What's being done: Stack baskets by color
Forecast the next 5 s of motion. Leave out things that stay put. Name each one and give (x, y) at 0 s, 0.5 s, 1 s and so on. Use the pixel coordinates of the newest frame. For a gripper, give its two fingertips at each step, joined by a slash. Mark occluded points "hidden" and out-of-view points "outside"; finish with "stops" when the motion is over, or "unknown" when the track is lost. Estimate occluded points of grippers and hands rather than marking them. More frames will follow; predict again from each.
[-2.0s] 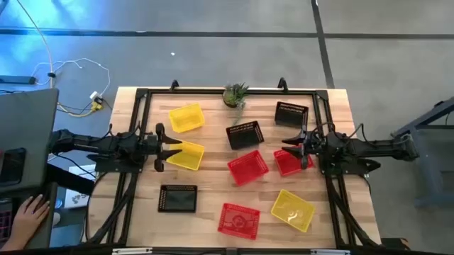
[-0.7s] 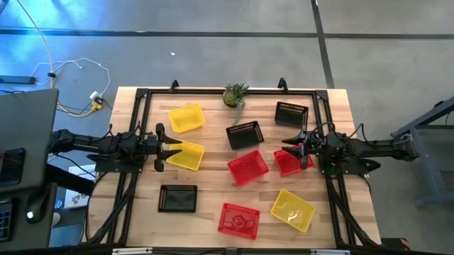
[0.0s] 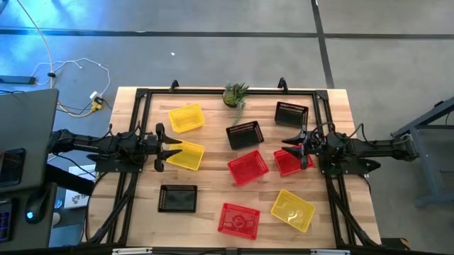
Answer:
robot's left gripper: (182, 143)/(182, 150) (182, 143)/(182, 150) (182, 143)/(182, 150) (182, 143)/(182, 150) (182, 143)/(182, 150) (182, 143)/(182, 150) (182, 143)/(182, 150) (182, 143)/(182, 150) (182, 144)/(182, 150) (182, 141)/(182, 147) (175, 126)/(176, 134)

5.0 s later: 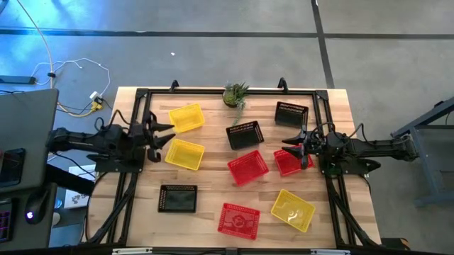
yellow plastic basket: (184, 154) (184, 154) (184, 154) (184, 154) (184, 154) (184, 154) (187, 154) (192, 151) (194, 134) (185, 111) (184, 109)
robot's left gripper: (175, 126)/(176, 134) (182, 123)/(184, 131) (190, 130)/(190, 137) (191, 139)/(191, 145) (191, 140)/(191, 146) (190, 142)/(190, 148) (190, 146)/(190, 146) (192, 143)/(192, 143) (194, 120)/(194, 120) (182, 100)/(182, 100) (183, 103)/(183, 103)

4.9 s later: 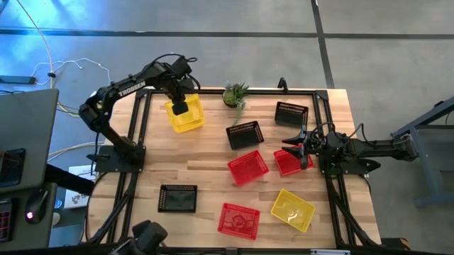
robot's left gripper: (182, 102)/(182, 102) (181, 104)/(181, 104) (181, 106)/(182, 106) (181, 103)/(182, 106) (190, 108)/(190, 110) (198, 130)/(198, 133) (197, 147)/(196, 151) (195, 160)/(194, 164) stops
robot's right gripper: (281, 147)/(282, 142) (281, 147)/(281, 142) (281, 147)/(282, 142) (281, 147)/(282, 142) (281, 147)/(282, 142) (281, 147)/(282, 142) (282, 147)/(282, 142) (286, 138)/(286, 133) (289, 128)/(291, 122) (285, 136)/(287, 130) (286, 148)/(287, 142)

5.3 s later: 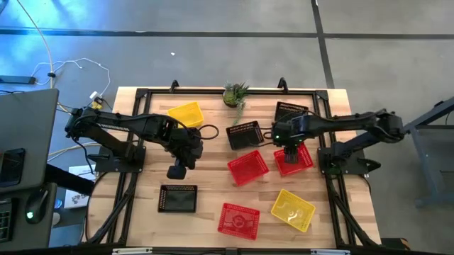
red plastic basket: (293, 159) (292, 160) (289, 160) (287, 156) (282, 148) (265, 147) (249, 163) (250, 167) (254, 169) (258, 171) (259, 173)
red plastic basket: (248, 168) (248, 168) (248, 168) (248, 168) (248, 168) (248, 168) (248, 168) (250, 169) (254, 171) (258, 172) (259, 174)
robot's right gripper: (286, 151)/(287, 145) (288, 152)/(288, 148) (289, 151)/(289, 150) (289, 144)/(289, 144) (284, 134)/(284, 134) (264, 134)/(264, 134) (251, 152)/(251, 152) (249, 158)/(249, 158) (253, 159)/(253, 159) (255, 162)/(255, 162) (256, 163)/(256, 163)

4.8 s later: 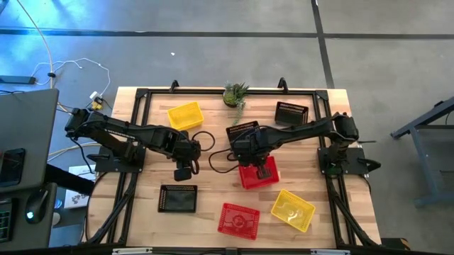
black plastic basket: (245, 135) (245, 135) (245, 135) (245, 135) (245, 135) (245, 135) (248, 131) (258, 119) (272, 115) (287, 111) (293, 111)
robot's left gripper: (190, 158)/(190, 162) (190, 158)/(190, 162) (190, 158)/(190, 162) (188, 155)/(188, 159) (182, 153)/(182, 157) (182, 156)/(182, 160) stops
robot's right gripper: (256, 162)/(256, 162) (256, 164)/(256, 162) (254, 156)/(253, 152) (247, 146)/(246, 141) (246, 148)/(245, 143) (248, 146)/(247, 144) (249, 143)/(249, 143) (257, 128)/(257, 128) (275, 121)/(275, 121) (291, 118)/(291, 118) (292, 115)/(292, 115)

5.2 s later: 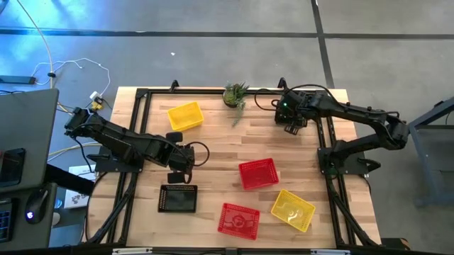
robot's left gripper: (184, 156)/(184, 160) (184, 156)/(184, 160) (184, 156)/(184, 160) (184, 156)/(184, 160) (183, 159)/(183, 162) (183, 159)/(183, 162) (183, 160)/(183, 164) (179, 170)/(179, 173) (176, 176)/(176, 180) stops
robot's right gripper: (292, 114)/(292, 114) (291, 115)/(291, 115) (294, 120)/(294, 120) (293, 121)/(293, 121) (293, 121)/(294, 119) (290, 122)/(292, 118) (288, 124)/(290, 120) (280, 132)/(281, 128) (279, 159)/(281, 155) (289, 182)/(291, 178) (299, 199)/(301, 194)

